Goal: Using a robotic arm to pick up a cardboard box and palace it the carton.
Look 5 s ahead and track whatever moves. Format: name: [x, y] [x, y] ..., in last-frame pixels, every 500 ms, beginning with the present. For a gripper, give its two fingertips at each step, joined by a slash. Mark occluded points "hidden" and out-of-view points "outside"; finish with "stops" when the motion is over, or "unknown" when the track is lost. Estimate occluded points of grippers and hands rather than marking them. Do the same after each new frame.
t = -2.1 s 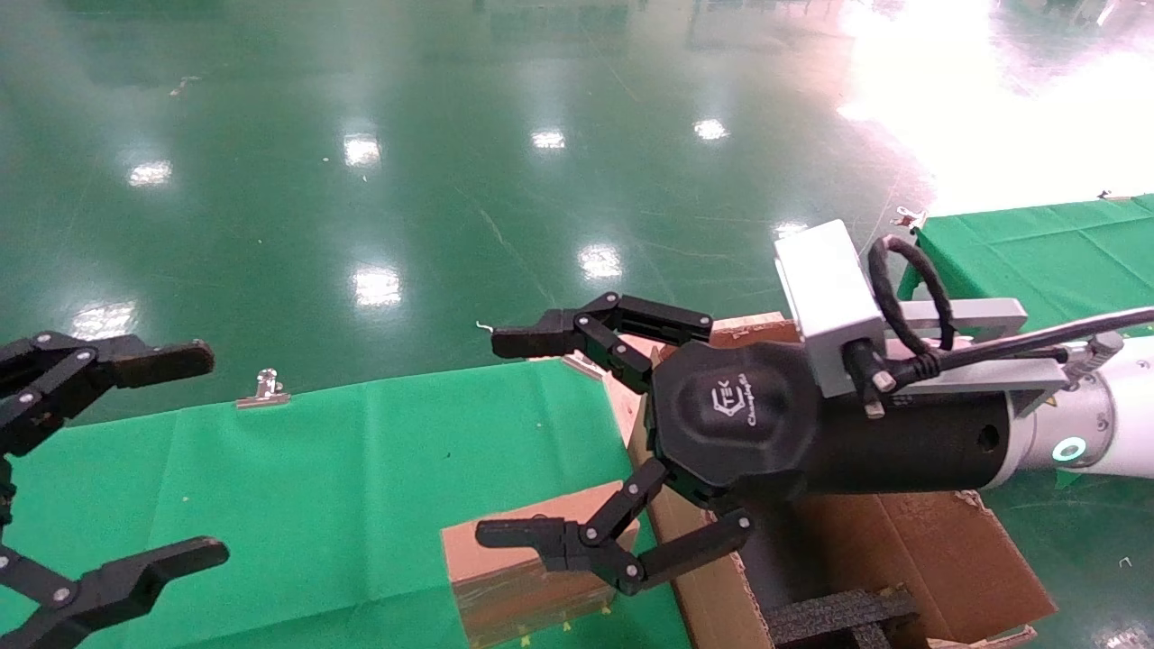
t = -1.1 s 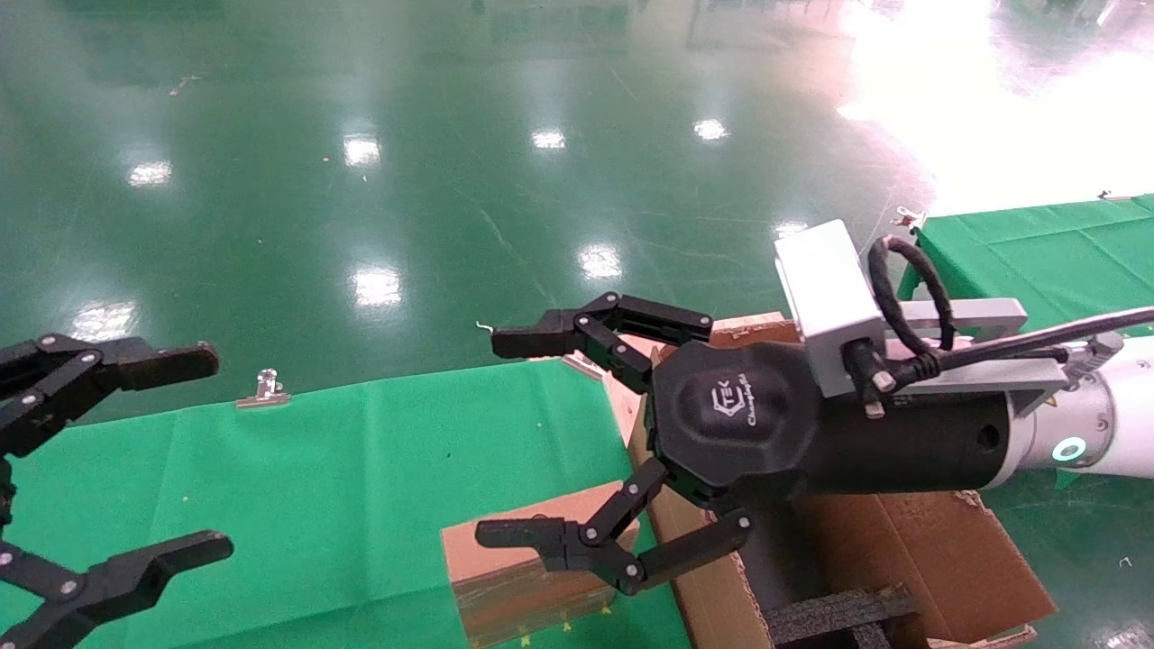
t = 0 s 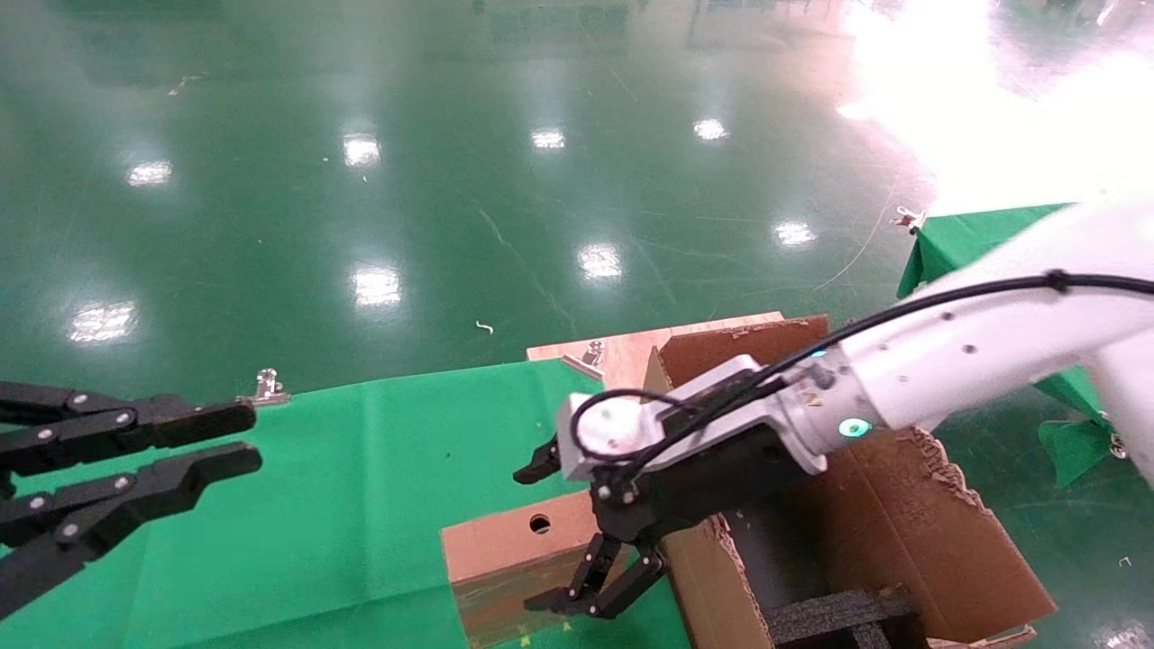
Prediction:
small brown cardboard box: [539, 562] [539, 562] [539, 562] [540, 564] [542, 575] [537, 535] [549, 405] [683, 356] [888, 385] [933, 413] [938, 441]
robot's left gripper: [81, 547]/[75, 486] [84, 521]/[82, 508] [83, 519]/[83, 509] [83, 530]/[80, 499] [73, 569]/[65, 470] [46, 618]/[35, 446] [33, 636]/[22, 439] stops
robot's right gripper: [510, 607]/[500, 505] [542, 604]/[518, 515] [570, 597]/[536, 517] [573, 594]/[539, 518] [564, 589]/[539, 531] [549, 553]/[537, 522] [553, 392]/[544, 364] [664, 314]/[657, 287] [872, 351]/[868, 326] [916, 399]/[914, 375] [911, 410]/[915, 391]

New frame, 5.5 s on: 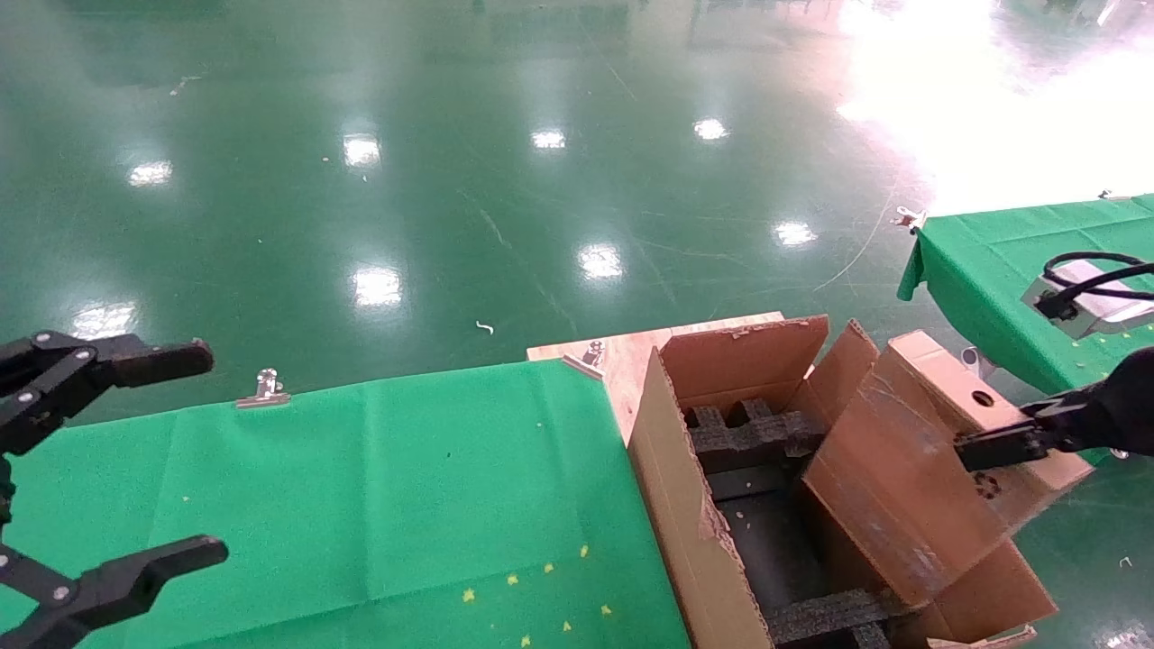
small brown cardboard box: [943, 469] [931, 471] [919, 473] [909, 473] [912, 467] [915, 460] [913, 469] [907, 489] [898, 507] [892, 481] [885, 481]
robot's right gripper: [920, 435]/[935, 426] [916, 434]/[931, 428] [919, 423]/[936, 419] [891, 450]/[907, 446] [896, 450]/[912, 445] [902, 430]/[918, 426] [890, 445]/[907, 441] [887, 471]/[903, 467] [871, 471]/[887, 468] [869, 435]/[884, 432] [861, 449]/[875, 446]

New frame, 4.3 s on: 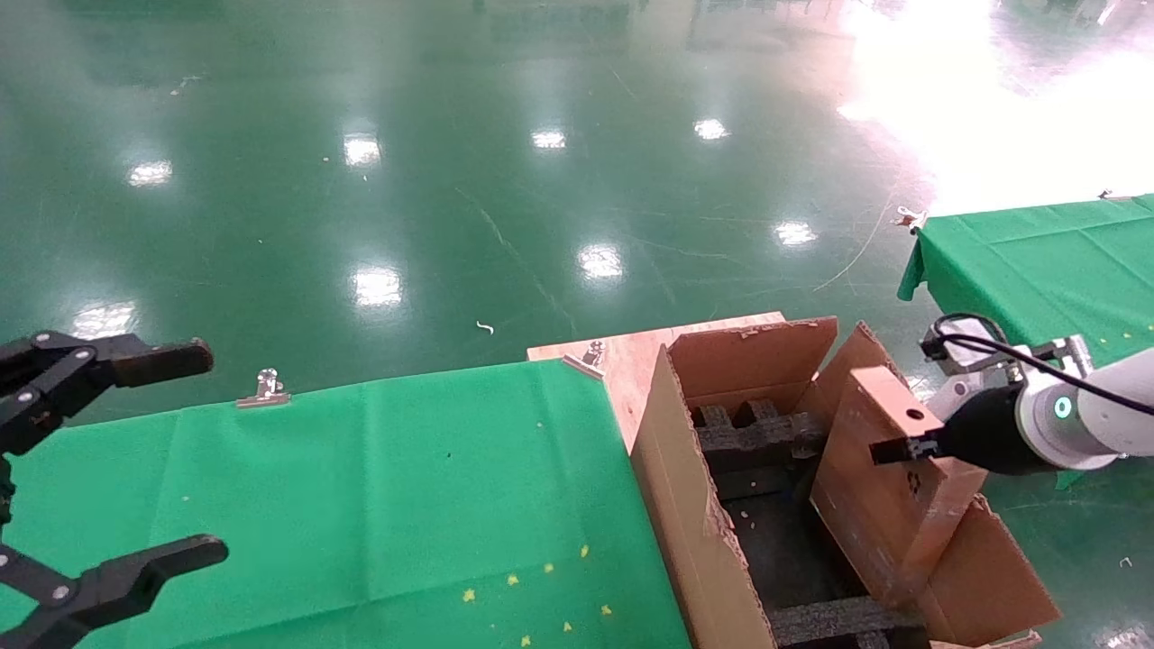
small brown cardboard box: [894, 485] [889, 474] [878, 490] [869, 503] [865, 508] [860, 513] [844, 524] [832, 530] stops
robot's right gripper: [868, 446]/[883, 443] [865, 439]/[880, 437] [854, 468]/[868, 466] [845, 492]/[858, 490] [839, 512]/[853, 510] [833, 516]/[848, 514] [828, 499]/[856, 494] [785, 410]/[834, 403] [696, 318]/[754, 313] [652, 341]/[708, 330] [564, 400]/[613, 369]

